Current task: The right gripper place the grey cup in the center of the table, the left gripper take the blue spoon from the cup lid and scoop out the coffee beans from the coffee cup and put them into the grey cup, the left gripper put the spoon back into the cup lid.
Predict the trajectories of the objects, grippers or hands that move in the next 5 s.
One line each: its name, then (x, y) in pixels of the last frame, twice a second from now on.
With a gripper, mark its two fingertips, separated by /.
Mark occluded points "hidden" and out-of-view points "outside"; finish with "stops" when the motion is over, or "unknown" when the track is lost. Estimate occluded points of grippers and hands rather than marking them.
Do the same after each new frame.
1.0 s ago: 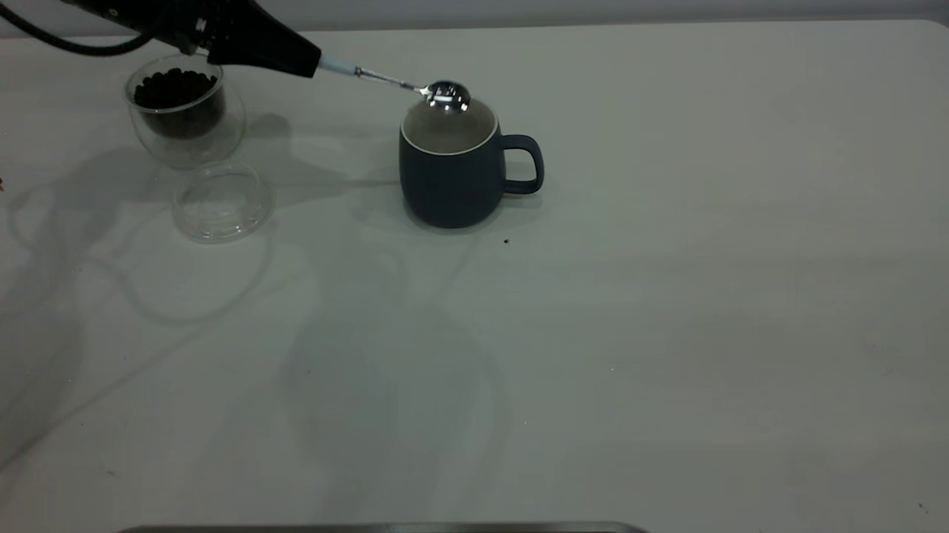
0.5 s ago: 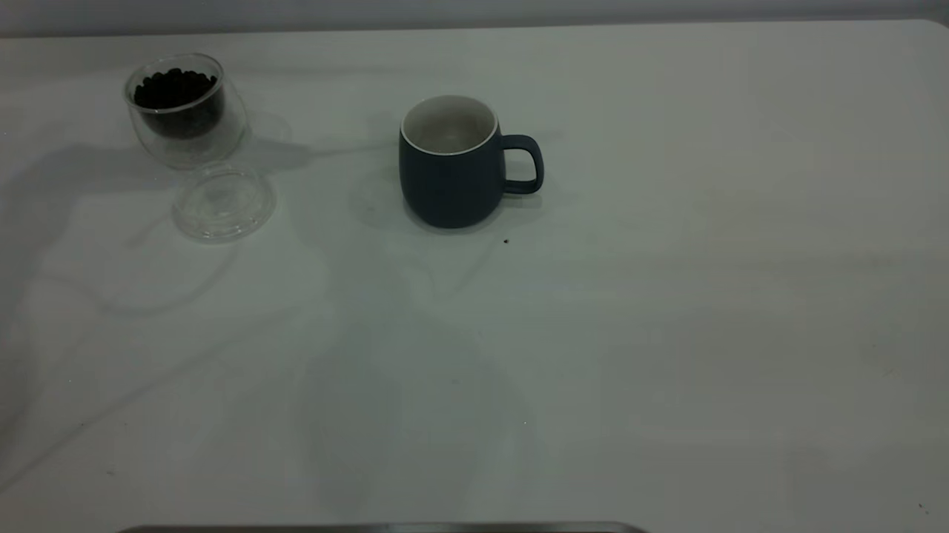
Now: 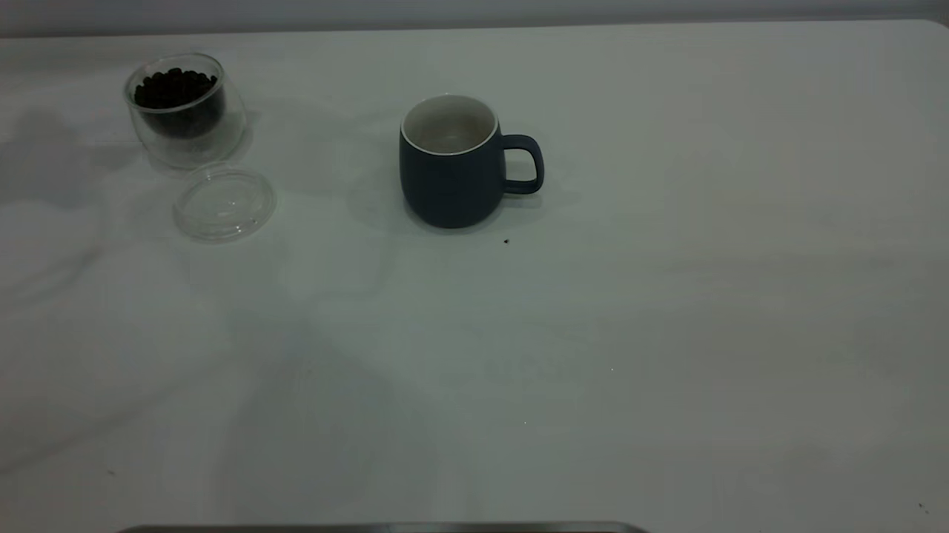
blue-handled metal spoon: hidden (96, 99) (125, 124) (157, 147) (158, 162) (160, 182) (171, 188) (175, 188) (177, 194) stops
robot's left gripper: outside outside/(2, 32) (59, 99)/(61, 92) (96, 149)/(98, 142) (90, 145)/(92, 138) (100, 177)/(103, 171) (110, 184)/(113, 177) (114, 185)/(121, 169) (110, 193)/(123, 162) (72, 180)/(87, 150) outside

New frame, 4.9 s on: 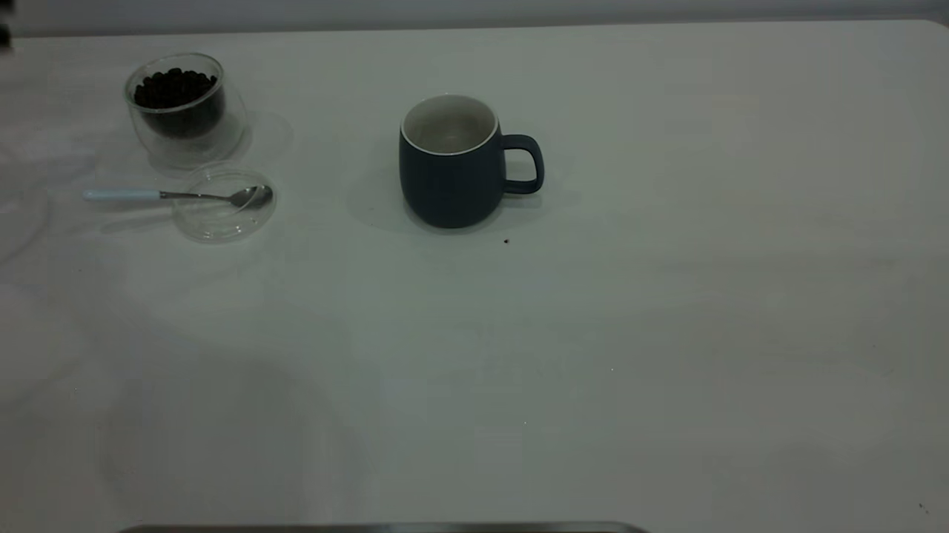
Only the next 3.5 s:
robot's left gripper: (14, 36)/outside outside outside outside outside outside outside outside

